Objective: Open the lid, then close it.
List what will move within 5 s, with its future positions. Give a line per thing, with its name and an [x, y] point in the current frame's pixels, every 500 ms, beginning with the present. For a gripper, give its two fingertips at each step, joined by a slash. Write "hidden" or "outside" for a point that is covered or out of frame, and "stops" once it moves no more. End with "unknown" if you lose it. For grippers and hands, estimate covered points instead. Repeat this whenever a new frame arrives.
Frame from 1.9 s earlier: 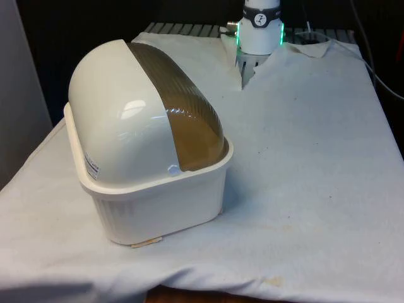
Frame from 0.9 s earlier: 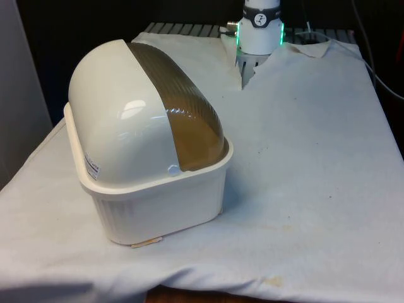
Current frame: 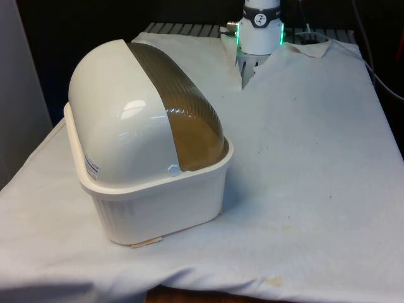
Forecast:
black robot gripper: [290, 8]/[295, 8] [287, 32]/[292, 32] [280, 40]/[286, 42] [273, 43]/[279, 45] [266, 46]/[272, 48] [259, 49]/[265, 52] [257, 64]/[262, 67] [254, 79]/[259, 82] [248, 91]/[252, 95] [237, 98]/[241, 102] [226, 106]/[230, 109]

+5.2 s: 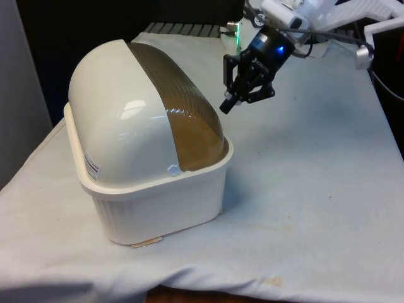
translucent brown lid: [181, 106] [181, 106] [181, 106] [181, 106] [180, 105] [177, 103] [172, 101] [167, 98] stops
black robot gripper: [222, 109]/[226, 112] [215, 107]/[218, 111] [211, 107]/[215, 110] [209, 107]/[213, 111] [207, 103]/[210, 107] [201, 92]/[204, 96] [192, 79]/[195, 84] [184, 66]/[187, 71] [176, 55]/[179, 60] [169, 44]/[171, 49] [167, 43]/[169, 48]

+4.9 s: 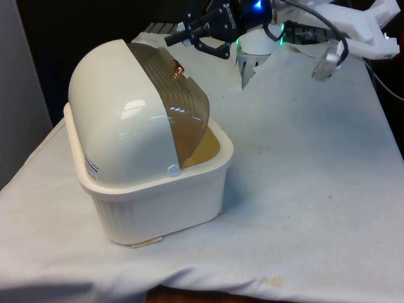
translucent brown lid: [164, 97] [164, 97] [162, 97] [155, 97] [148, 97] [142, 97] [140, 98] [137, 98] stops
black robot gripper: [166, 39]/[168, 44] [169, 56]/[172, 61] [166, 66]/[169, 71] [151, 55]/[154, 60] [135, 44]/[138, 49] [119, 32]/[122, 38] [103, 24]/[106, 29] [100, 23]/[103, 28] [99, 3]/[102, 8] outside outside

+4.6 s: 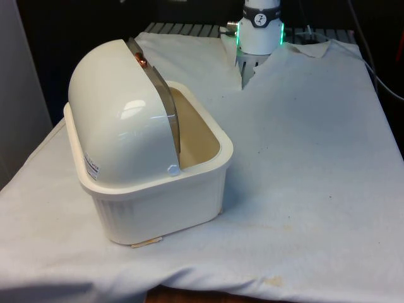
translucent brown lid: [136, 98] [136, 98] [136, 98] [136, 98] [136, 98] [136, 98] [137, 98] [141, 98] [148, 97] [155, 97] [164, 98]
black robot gripper: outside outside [141, 27]/[146, 30] [140, 32]/[144, 36] [138, 42]/[142, 45] [134, 46]/[139, 50] [132, 52]/[137, 56] [137, 58]/[142, 62] [145, 62]/[150, 66] [155, 66]/[160, 69] [166, 69]/[172, 72]

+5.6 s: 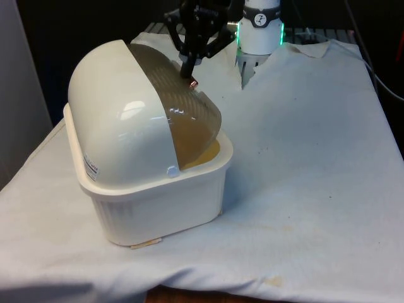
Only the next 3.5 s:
translucent brown lid: [174, 101] [181, 106] stops
black robot gripper: [182, 76]/[188, 78] [195, 80]/[201, 81] [213, 80]/[219, 81] [228, 74]/[234, 74] [232, 67]/[237, 67] [234, 64]/[238, 64] [237, 62]/[241, 62] [239, 61]/[244, 61]

